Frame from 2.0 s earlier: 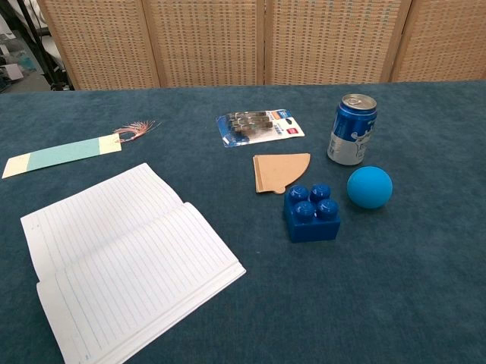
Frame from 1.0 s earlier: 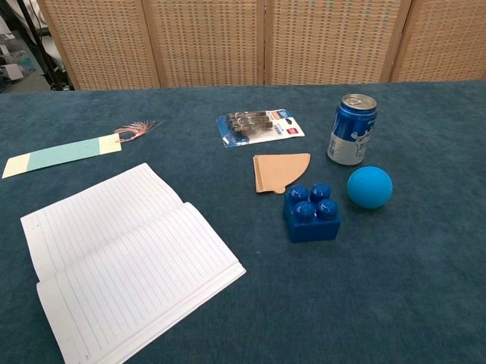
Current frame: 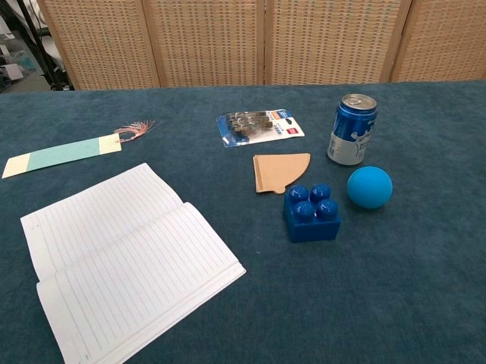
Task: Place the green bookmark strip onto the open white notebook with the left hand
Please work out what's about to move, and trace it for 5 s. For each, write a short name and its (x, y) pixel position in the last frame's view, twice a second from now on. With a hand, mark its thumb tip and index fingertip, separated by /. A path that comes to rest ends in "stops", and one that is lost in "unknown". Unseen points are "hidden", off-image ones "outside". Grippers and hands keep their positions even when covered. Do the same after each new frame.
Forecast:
left robot hand: outside outside (14, 140)/(19, 117) (26, 146)/(29, 123) (37, 151)/(39, 127) (48, 157)/(50, 133) (50, 162)/(52, 137) (57, 164)/(60, 138) (61, 166)/(66, 142) stops

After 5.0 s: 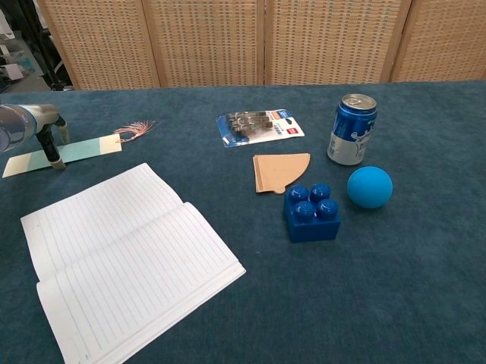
green bookmark with pink tassel: (67, 153) (67, 148) (78, 134) (78, 138) (87, 155) (98, 167) (91, 179) (89, 192) (94, 198) (96, 206) (104, 227)
left robot hand: (62, 168)/(67, 143) (62, 163)/(68, 138) (73, 149)/(81, 124) (74, 154)/(82, 128) (84, 173)/(94, 144) (95, 185)/(106, 154) (86, 199)/(100, 167) (82, 213)/(97, 180) (87, 219)/(101, 185) (88, 227)/(103, 192) (91, 232)/(106, 191)

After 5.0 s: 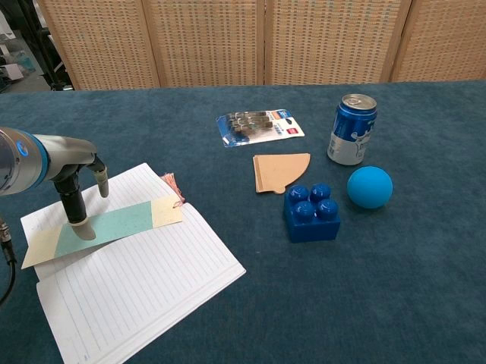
green bookmark with pink tassel: (104, 227) (104, 227) (104, 227) (104, 227) (104, 227) (104, 227) (101, 227) (95, 222) (98, 220) (103, 218) (105, 218)
left robot hand: (90, 238)/(105, 196) (95, 148)/(116, 124) (89, 130)/(137, 128) (86, 178)/(145, 180) (97, 207)/(155, 211) (93, 217)/(151, 222) (88, 221)/(142, 224) (85, 215)/(137, 217) (93, 212)/(142, 213) (96, 203)/(145, 204) (83, 184)/(136, 184)

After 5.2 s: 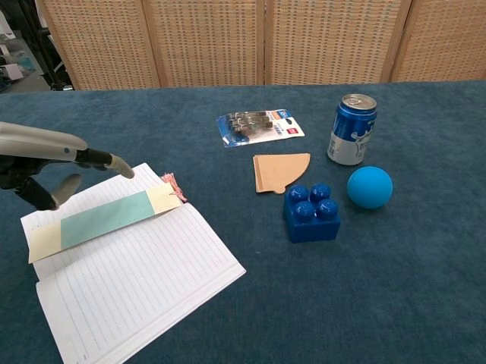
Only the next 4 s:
green bookmark with pink tassel: (106, 218) (106, 218) (106, 218) (108, 218) (119, 219) (118, 223) (111, 226) stops
left robot hand: (78, 176)/(132, 177) (26, 209)/(87, 210) (13, 223)/(74, 224) (15, 233)/(76, 235) (24, 239)/(86, 241) (20, 245)/(84, 246) (15, 242)/(80, 243) (17, 194)/(75, 174) (14, 136)/(65, 87)

